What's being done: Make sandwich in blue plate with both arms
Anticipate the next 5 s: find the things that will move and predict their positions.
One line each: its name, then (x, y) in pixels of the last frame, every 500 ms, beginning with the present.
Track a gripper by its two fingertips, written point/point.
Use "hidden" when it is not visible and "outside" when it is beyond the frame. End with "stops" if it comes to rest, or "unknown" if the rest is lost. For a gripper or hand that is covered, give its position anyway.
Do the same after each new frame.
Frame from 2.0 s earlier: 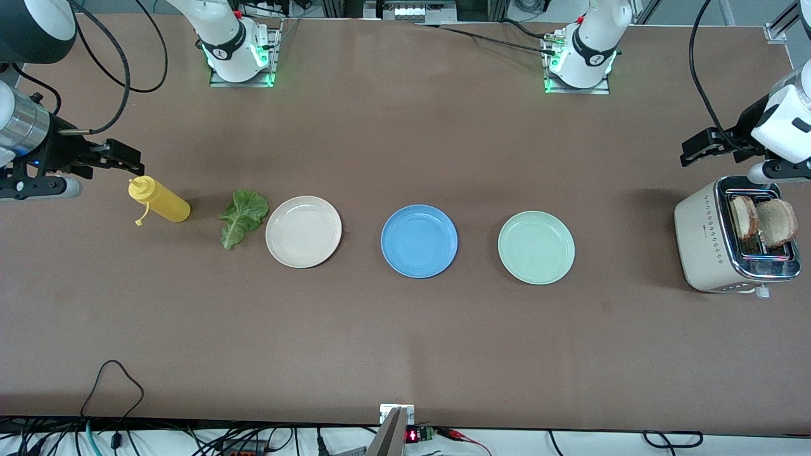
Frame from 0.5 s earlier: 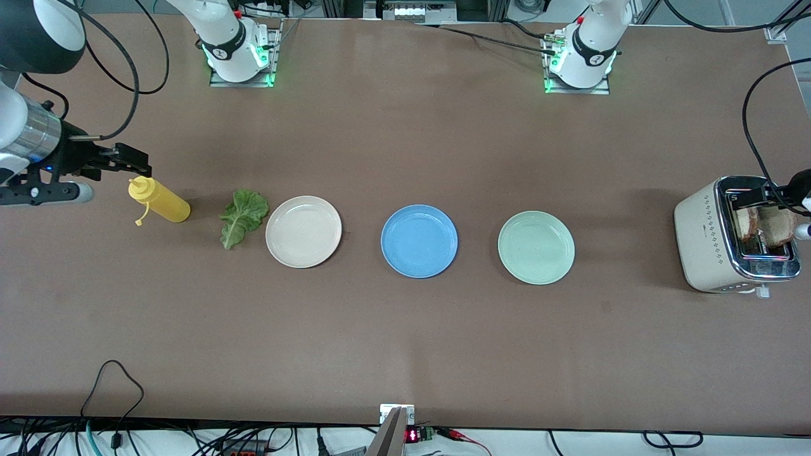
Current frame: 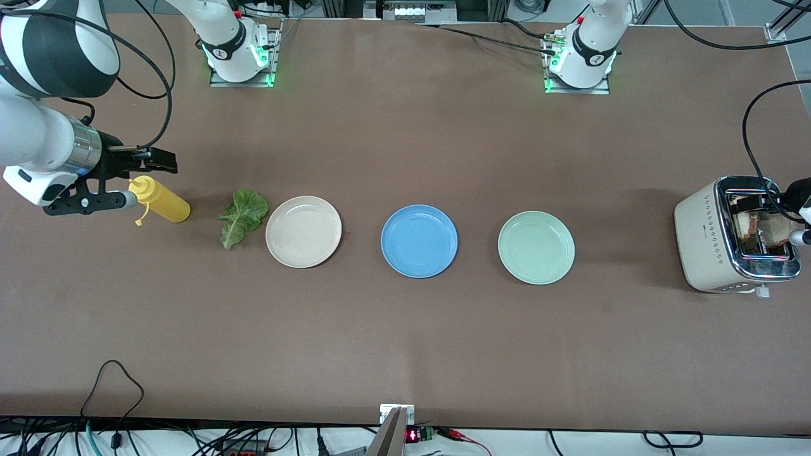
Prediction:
bread slice: (743, 219) (742, 219) (735, 212) (720, 206) (553, 230) (454, 238) (427, 238) (407, 238) (409, 239) (419, 239) (422, 241)
green lettuce leaf: (243, 217) (243, 217) (243, 217) (243, 217) (243, 217) (243, 217) (243, 217) (244, 216) (246, 214) (250, 214) (286, 214)
robot's left gripper: (733, 210)/(767, 210) (734, 212)/(748, 211) (757, 206)/(760, 206) (733, 190)/(738, 191) (561, 212)/(565, 213) (458, 225)/(461, 225) (413, 220)/(416, 220) (407, 220)/(410, 220) (404, 222)/(419, 222) (425, 239)/(456, 238) (475, 252)/(509, 251)
robot's right gripper: (129, 174)/(173, 169) (130, 172)/(174, 168) (130, 172)/(174, 168) (131, 173)/(175, 169) (169, 209)/(207, 206) (203, 217)/(237, 215) (213, 228)/(245, 226) (222, 230)/(241, 229) (230, 231)/(232, 231) (220, 230)/(223, 230) (279, 213)/(281, 213)

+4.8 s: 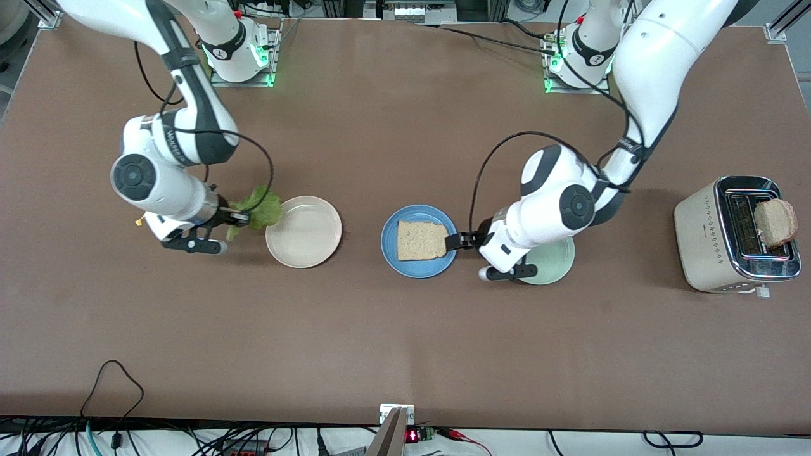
green lettuce leaf: (256, 212) (325, 217) (393, 223) (420, 230) (426, 236) stops
robot's left gripper: (446, 247)/(478, 245) (532, 264)/(569, 262) (633, 270)/(677, 272) (689, 220)/(740, 220) (686, 192)/(736, 190) (685, 181)/(734, 180) stops
robot's right gripper: (237, 224)/(239, 224) (331, 200)/(333, 201) (384, 220)/(385, 221) (407, 228)/(408, 229) (407, 233)/(408, 235) (403, 230)/(411, 246) (397, 227)/(413, 254) (350, 220)/(376, 244) (280, 202)/(317, 215) (188, 179)/(230, 174) (107, 165)/(142, 140)

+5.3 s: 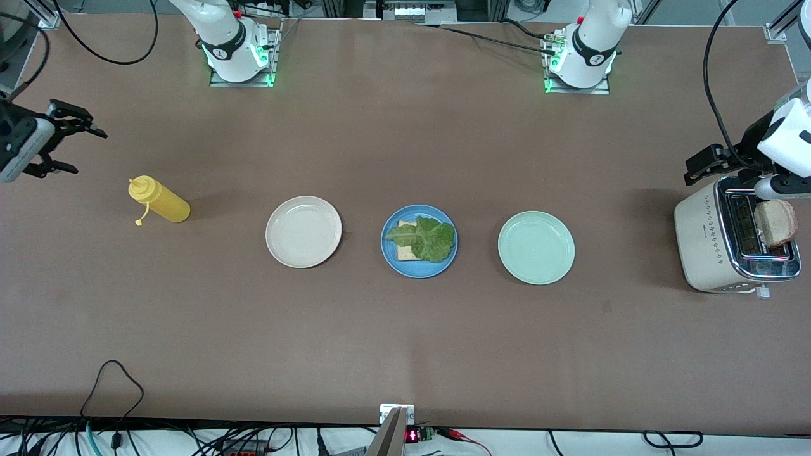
yellow mustard bottle: (160, 199) (160, 199) (160, 199) (160, 199) (160, 200) (160, 201) (161, 204) (167, 218) (201, 221) (262, 212) (327, 202)
robot's right gripper: (77, 169)/(104, 137) (84, 185)/(96, 149) (112, 200)/(121, 166) (132, 214)/(139, 182) (147, 216)/(152, 184) (170, 218)/(172, 186) (177, 219)/(179, 198) (183, 240)/(184, 219) (200, 236)/(205, 212) (260, 226)/(269, 203) (318, 213)/(327, 194)

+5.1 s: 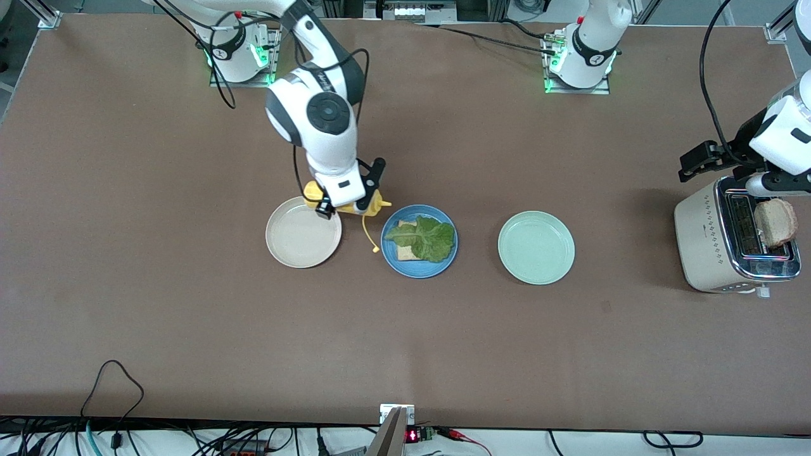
bread slice: (774, 223) (774, 223) (774, 223) (774, 223) (774, 223) (774, 223) (774, 223) (774, 223) (774, 223) (778, 221) (752, 204)
yellow mustard bottle: (345, 199) (363, 211) (360, 218) (315, 225) (245, 215) (174, 206) (160, 201) (160, 198) (158, 199) (156, 201) (152, 203)
robot's left gripper: (683, 178)/(732, 176) (683, 178)/(732, 176) (683, 178)/(732, 176) (683, 178)/(733, 176) (701, 196)/(749, 192) (764, 211)/(809, 207) (779, 213)/outside (775, 210)/(809, 214) (769, 215)/(785, 217) (780, 217)/(784, 217) (802, 185)/(806, 186)
robot's right gripper: (329, 214)/(338, 195) (350, 223)/(358, 206) (351, 230)/(358, 212) (299, 239)/(309, 220) (210, 233)/(218, 209) (171, 228)/(173, 205) (164, 216)/(165, 195) (176, 213)/(178, 194) (174, 213)/(177, 195) (163, 223)/(169, 192) (136, 223)/(143, 191)

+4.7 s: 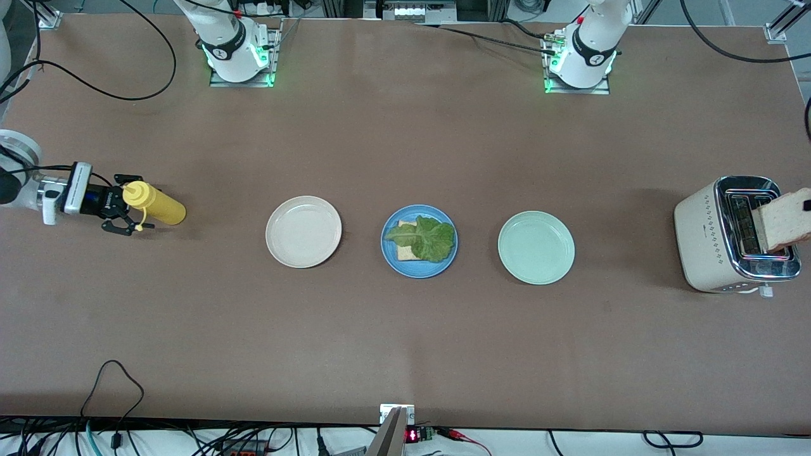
bread slice: (786, 219) (726, 194) (555, 224) (475, 223) (427, 225) (413, 226) (413, 228) (418, 231) stops
robot's left gripper: (805, 206)/(809, 207) (745, 180)/(749, 181) (568, 213)/(571, 214) (456, 209)/(458, 210) (438, 216)/(441, 217) (418, 214)/(421, 215) (421, 220)/(430, 223) (427, 229)/(449, 236) (459, 252)/(482, 259) (529, 257)/(560, 269) (623, 262)/(664, 272)
robot's right gripper: (154, 225)/(160, 193) (120, 221)/(128, 188) (71, 218)/(80, 181) (31, 194)/(47, 148) (98, 170)/(136, 132) (120, 162)/(168, 150) (91, 167)/(139, 162) (82, 166)/(130, 163) stops

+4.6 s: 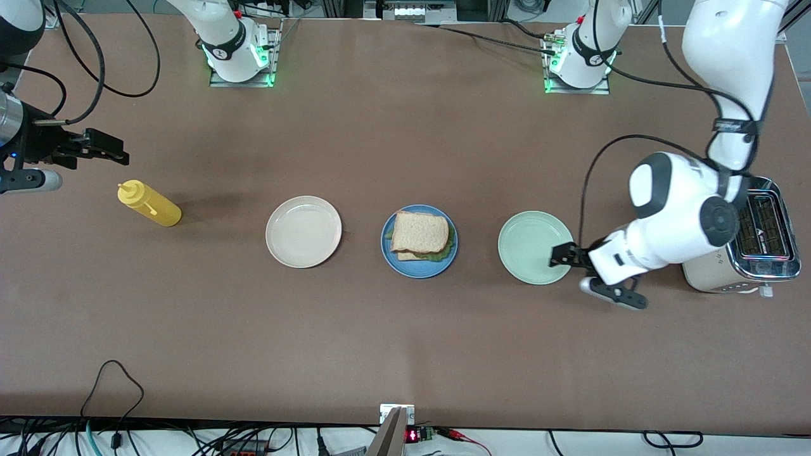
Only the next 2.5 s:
robot's left gripper: (553, 264)/(586, 277) (646, 250)/(690, 259) (687, 195)/(735, 199) (679, 180)/(726, 182) (664, 151)/(710, 153) (660, 144)/(706, 146)

